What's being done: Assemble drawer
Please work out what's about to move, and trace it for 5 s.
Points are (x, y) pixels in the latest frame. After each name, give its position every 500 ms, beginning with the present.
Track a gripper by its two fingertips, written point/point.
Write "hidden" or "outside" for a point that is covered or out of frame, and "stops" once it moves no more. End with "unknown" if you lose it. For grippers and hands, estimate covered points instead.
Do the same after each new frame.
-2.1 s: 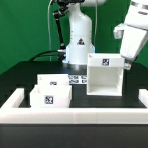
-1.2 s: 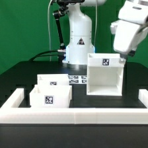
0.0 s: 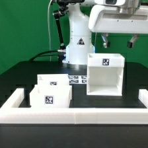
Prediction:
white drawer housing: (105, 74) (105, 74) (105, 74) (105, 74) (103, 74) (104, 75) (110, 80) (113, 83) (117, 85) (115, 87) (116, 86)
gripper: (109, 46)/(128, 47) (110, 55)/(129, 55) (109, 60)/(128, 60) (114, 61)/(125, 61) (119, 61)/(120, 61) (119, 61)/(120, 61) (128, 66)/(129, 66) (129, 66)/(131, 66) (135, 68)/(136, 68) (134, 70)/(135, 70) (137, 71)/(139, 71)

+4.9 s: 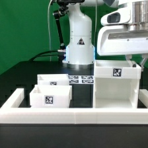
white drawer housing: (116, 86) (113, 86) (118, 85) (123, 85) (127, 86) (131, 88) stops
gripper: (136, 71)/(137, 71) (135, 73)/(137, 73) (138, 72)/(140, 72) (136, 74)/(138, 74) (138, 74)/(139, 74) (141, 78)/(141, 78) (141, 76)/(146, 77) (136, 64)/outside (134, 60)/outside (123, 59)/outside (104, 63)/(132, 59)

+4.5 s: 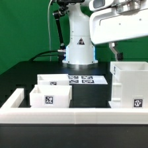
gripper: (123, 59)/outside (104, 63)/(132, 59) (69, 70)/(96, 67) (65, 73)/(90, 71) (51, 83)/(75, 82) (50, 85)/(74, 84) (51, 91)/(75, 91) (53, 95)/(76, 95) (55, 99)/(77, 99) (62, 99)/(73, 99) (67, 99)/(68, 99)

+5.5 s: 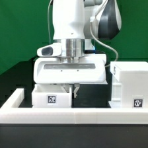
white drawer with knob: (52, 96) (57, 95) (64, 96) (69, 97) (76, 97) (84, 97) (91, 98) (92, 98) (93, 99) (95, 100) (97, 100)
gripper: (69, 98)/(71, 98) (72, 96)/(74, 96) (75, 96)/(76, 96) (74, 97)/(75, 96) (79, 96)/(80, 96) (81, 96)/(81, 96) (86, 96)/(86, 95) (76, 97)/(76, 96) (85, 97)/(85, 97) (87, 97)/(87, 97) (89, 98)/(89, 97)

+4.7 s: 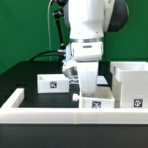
white drawer with knob: (96, 100) (98, 100) (101, 101) (105, 100) (108, 101) (108, 101) (108, 101) (108, 101) (108, 101) (111, 101) (122, 101)
gripper: (89, 97)/(88, 97) (91, 98)/(91, 97) (92, 98)/(91, 97) (96, 97)/(96, 97) (99, 99)/(99, 98) (99, 99)/(98, 97) (101, 91)/(99, 84) (87, 91)/(83, 82) (82, 100)/(79, 90) (89, 108)/(86, 97) (105, 106)/(102, 95)

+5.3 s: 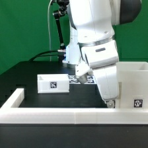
gripper: (109, 105)/(105, 94) (111, 104)/(107, 93) (74, 106)/(74, 95) (56, 88)/(59, 80) (54, 88)/(61, 79) (47, 84)/(62, 77) (45, 72)/(65, 68) (45, 73)/(65, 68) (50, 73)/(69, 71) (53, 79)/(71, 78) (55, 83)/(73, 82)

